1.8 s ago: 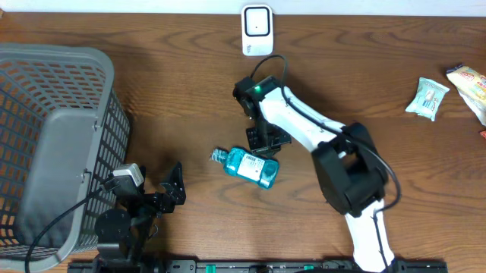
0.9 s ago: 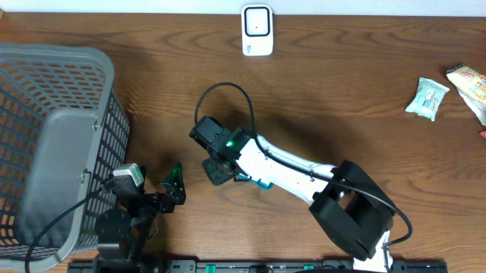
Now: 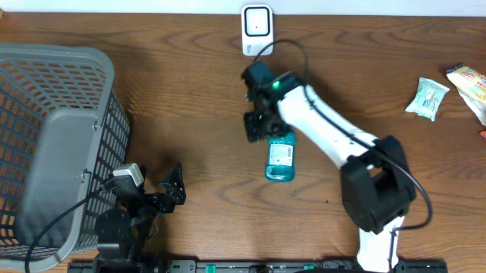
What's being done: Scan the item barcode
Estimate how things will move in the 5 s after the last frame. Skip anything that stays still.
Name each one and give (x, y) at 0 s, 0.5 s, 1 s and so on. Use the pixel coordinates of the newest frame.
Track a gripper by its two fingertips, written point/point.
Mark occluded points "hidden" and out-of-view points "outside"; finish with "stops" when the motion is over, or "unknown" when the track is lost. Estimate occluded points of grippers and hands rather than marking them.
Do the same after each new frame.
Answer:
blue mouthwash bottle: (281, 150) (282, 150) (281, 154) (279, 172) (279, 183) (279, 183) (277, 183) (276, 185) (280, 189) (286, 190) (278, 194)
robot's right gripper: (249, 137)/(268, 135) (270, 134)/(300, 136) (270, 135)/(289, 136) (269, 143)/(283, 143) (283, 147)/(315, 151) (278, 166)/(309, 170) (266, 170)/(294, 172) (267, 173)/(277, 174) (276, 177)/(285, 178) (278, 179)/(287, 177) (270, 184)/(279, 180)

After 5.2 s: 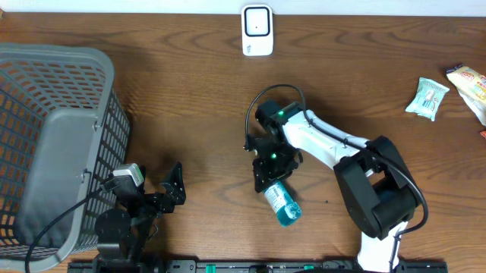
blue mouthwash bottle: (276, 196) (274, 202) (263, 184) (262, 112) hidden hidden (273, 19) (272, 22) (273, 22) (327, 35) (416, 65)
robot's right gripper: (259, 190)/(266, 186) (251, 198)/(256, 196) (242, 177)/(246, 173) (248, 102)/(255, 96) (284, 39)/(294, 35) (282, 10)/(290, 5) (270, 2)/outside (265, 10)/(271, 5) outside (314, 20)/(322, 14) (440, 68)/(451, 67)

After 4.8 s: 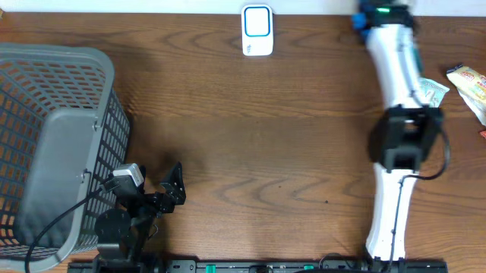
blue mouthwash bottle: (404, 47) (434, 92) (453, 119) stops
robot's left gripper: (144, 167)/(178, 164) (144, 167)/(178, 164) (144, 167)/(178, 164) (144, 167)/(178, 164) (144, 167)/(178, 164) (144, 167)/(178, 164) (144, 167)/(178, 164) (144, 167)/(178, 164) (144, 167)/(178, 164) (144, 167)/(178, 164) (133, 156)/(169, 153)
robot's right gripper: (416, 38)/(427, 35) (449, 81)/(468, 80) (417, 38)/(463, 45) (366, 27)/(431, 28) (407, 102)/(481, 101) (446, 107)/outside (402, 152)/(459, 157) (372, 147)/(414, 153) (367, 151)/(406, 158) stops

